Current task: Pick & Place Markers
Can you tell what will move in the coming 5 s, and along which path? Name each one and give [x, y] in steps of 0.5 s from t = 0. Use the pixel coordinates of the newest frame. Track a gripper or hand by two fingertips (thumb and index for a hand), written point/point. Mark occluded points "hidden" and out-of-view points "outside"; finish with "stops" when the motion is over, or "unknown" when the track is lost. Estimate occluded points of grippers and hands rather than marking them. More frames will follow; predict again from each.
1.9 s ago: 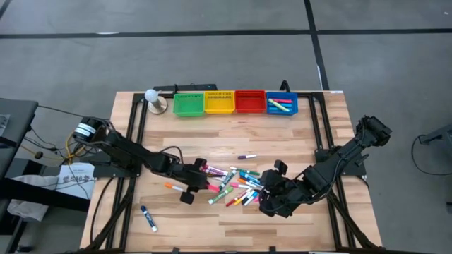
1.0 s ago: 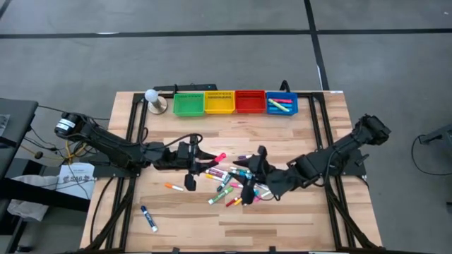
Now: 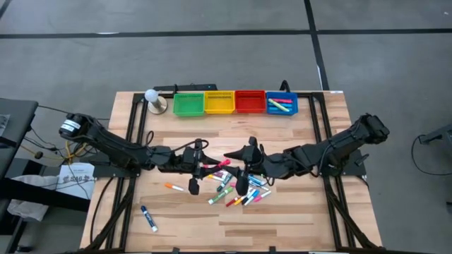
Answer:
pink highlighter: [220, 165] [220, 164] [220, 162] [220, 162] [221, 161] [237, 138] hidden hidden [284, 101] stops
hand on the left: outside outside outside outside outside outside outside outside outside [399, 216]/[390, 222] [390, 179]/[382, 184]
robot's left gripper: [222, 164]/[222, 168] [223, 162]/[222, 167] [223, 161]/[223, 166] [223, 158]/[223, 166] [217, 154]/[216, 168] [200, 153]/[199, 166] [193, 139]/[195, 150] [190, 126]/[194, 136] [190, 125]/[194, 135] [190, 126]/[195, 136] [191, 136]/[194, 146]
robot's right gripper: [220, 165]/[224, 155] [219, 166]/[221, 157] [219, 161]/[220, 159] [219, 162]/[219, 159] [220, 160]/[221, 157] [235, 136]/[237, 135] [259, 103]/[261, 101] [280, 91]/[281, 90] [281, 100]/[283, 98] [280, 103]/[285, 98] [270, 101]/[276, 96]

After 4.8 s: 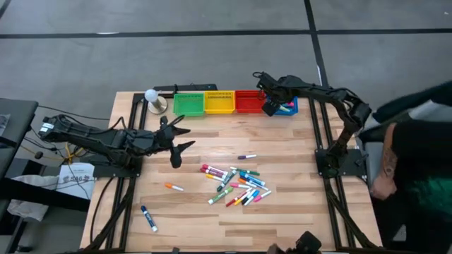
hand on the left: [394, 193]/[386, 198] [384, 158]/[377, 162] [375, 123]/[369, 127] [362, 97]/[357, 100] [348, 77]/[343, 81] [333, 56]/[329, 61] [319, 43]/[314, 47] [297, 43]/[292, 48] [278, 37]/[273, 42] [273, 37]/[268, 42] [268, 37]/[263, 42]
hand on the right: outside outside outside outside outside [393, 53]/[397, 58] [384, 50]/[388, 54] [358, 44]/[362, 49] [337, 44]/[341, 48] [335, 46]/[339, 50] [332, 47]/[336, 51]
robot's left gripper: [192, 131]/[195, 141] [189, 147]/[191, 156] [177, 167]/[177, 176] [167, 181]/[164, 190] [163, 189]/[159, 199] [156, 197]/[150, 207] [152, 204]/[145, 213] [152, 208]/[145, 218] [153, 212]/[146, 221] [155, 214]/[149, 220] [156, 215]/[155, 218]
robot's right gripper: [276, 103]/[282, 97] [260, 103]/[266, 97] [244, 122]/[249, 116] [239, 141]/[242, 133] [239, 150]/[242, 142] stops

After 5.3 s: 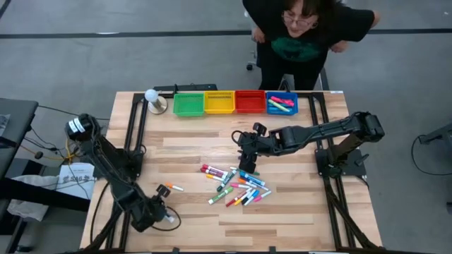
dark blue dry-erase marker: [163, 213] [180, 182] [185, 139] [186, 110] [186, 102] stops
hand on the left: [265, 39]/[261, 42] [261, 40]/[256, 44] [255, 39]/[250, 43] [264, 41]/[259, 45] [292, 48]/[286, 52] [317, 56]/[312, 60] [331, 64]/[326, 68] [346, 75]/[340, 79] [360, 84]/[354, 89] [366, 88]/[360, 93] [376, 102]/[370, 107]
hand on the right: [331, 48]/[335, 52] [327, 49]/[331, 53] [320, 54]/[324, 58] [327, 57]/[332, 61] [353, 54]/[357, 58] [374, 47]/[378, 52] outside outside [431, 80]/[435, 84] outside outside
robot's left gripper: [165, 210]/[163, 212] [183, 182]/[182, 185] [188, 136]/[188, 139] [183, 103]/[184, 105] [186, 99]/[187, 102] [185, 99]/[186, 104] [184, 97]/[186, 104] [193, 122]/[195, 129] [190, 157]/[189, 163] [202, 181]/[202, 187] [215, 181]/[217, 186]
robot's right gripper: [239, 151]/[241, 145] [239, 150]/[241, 145] [239, 143]/[241, 137] [240, 126]/[243, 121] [240, 122]/[243, 117] [240, 122]/[243, 117] [240, 122]/[243, 117] [238, 131]/[241, 126] [242, 159]/[245, 154] [231, 187]/[234, 182] [237, 187]/[239, 182]

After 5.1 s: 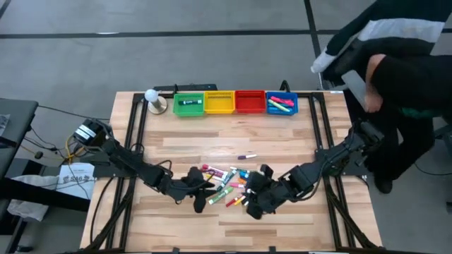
light green dry-erase marker: [221, 195] [221, 195] [221, 195] [221, 195] [219, 200] [200, 179] [195, 127] [189, 104] [188, 105] [189, 108] [189, 109]
hand on the left: [380, 107]/[374, 112] [393, 128]/[387, 133] [405, 149]/[397, 154] [416, 171]/[408, 175] [432, 199]/[422, 203] [451, 238]/[442, 241] outside outside outside outside outside
robot's left gripper: [216, 186]/[217, 191] [221, 193]/[223, 198] [219, 193]/[221, 199] [217, 196]/[218, 202] [215, 202]/[215, 204] [209, 174]/[210, 178] [187, 113]/[189, 116] [184, 99]/[185, 101] [185, 106]/[185, 109] [183, 105]/[185, 112] [196, 114]/[196, 122]
robot's right gripper: [243, 195]/[245, 189] [255, 199]/[257, 192] [258, 204]/[259, 197] [258, 204]/[259, 197] [257, 201]/[258, 195] [255, 198]/[257, 191] [245, 168]/[249, 163] [241, 143]/[246, 139] [241, 143]/[246, 140] [241, 148]/[246, 144] [246, 157]/[250, 153]

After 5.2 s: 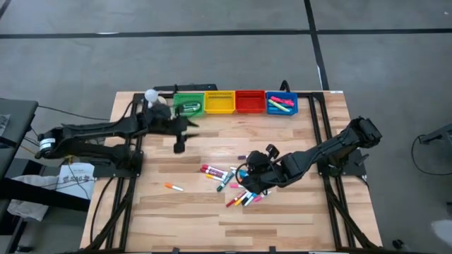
dark red dry-erase marker: [212, 172] [212, 172] [213, 173] [213, 171] [214, 171] [214, 170] [208, 155] [200, 130] [191, 109] [187, 100] [187, 105]
pink dry-erase marker: [215, 169] [215, 169] [215, 169] [219, 164] stops
robot's left gripper: [200, 128]/[200, 136] [197, 166]/[194, 173] [201, 171]/[200, 176] [205, 166]/[203, 171] [204, 167]/[202, 171] [206, 167]/[205, 170] [206, 161]/[205, 164] [185, 118]/[186, 121] [176, 102]/[177, 105] [178, 101]/[179, 105] [179, 100]/[180, 105]

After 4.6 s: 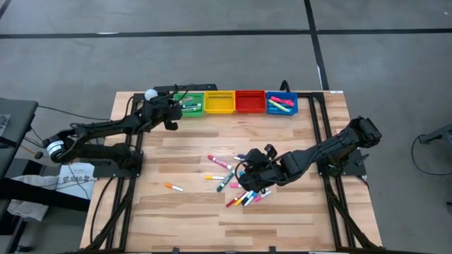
pink dry-erase marker: [220, 162] [220, 161] [220, 162] [220, 162] [220, 162] [220, 162] [220, 161] [220, 158] [217, 152] [210, 141] [193, 117]
robot's left gripper: [178, 101]/[179, 105] [179, 99]/[180, 104] [186, 97]/[190, 103] [207, 148]/[205, 155] [214, 157]/[211, 163] [213, 153]/[211, 161] [213, 154]/[211, 161] [215, 157]/[213, 163] [212, 164]/[212, 166] [203, 138]/[204, 141] [181, 114]/[182, 116]

